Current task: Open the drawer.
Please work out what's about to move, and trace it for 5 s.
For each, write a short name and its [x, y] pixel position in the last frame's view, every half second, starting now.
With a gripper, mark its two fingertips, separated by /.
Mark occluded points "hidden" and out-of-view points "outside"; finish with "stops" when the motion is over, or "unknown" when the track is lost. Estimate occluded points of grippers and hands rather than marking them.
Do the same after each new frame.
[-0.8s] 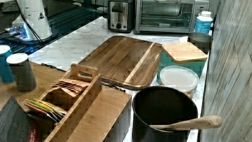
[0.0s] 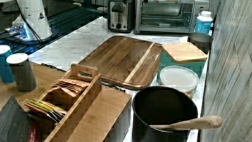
black robot gripper: outside outside [81, 45]/[105, 38] [82, 50]/[104, 42] [79, 57]/[101, 49] [75, 64]/[97, 57] [74, 70]/[97, 64] [78, 74]/[101, 70] [74, 77]/[98, 72] [73, 79]/[96, 73] [78, 76]/[100, 70]

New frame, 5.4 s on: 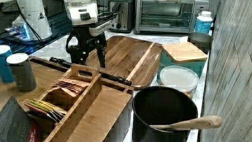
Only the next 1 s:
wooden drawer with black handle: [61, 101] [71, 91] [82, 80]
black robot gripper: [82, 73]/[103, 67] [93, 65]/[112, 60] [103, 58]/[120, 53]

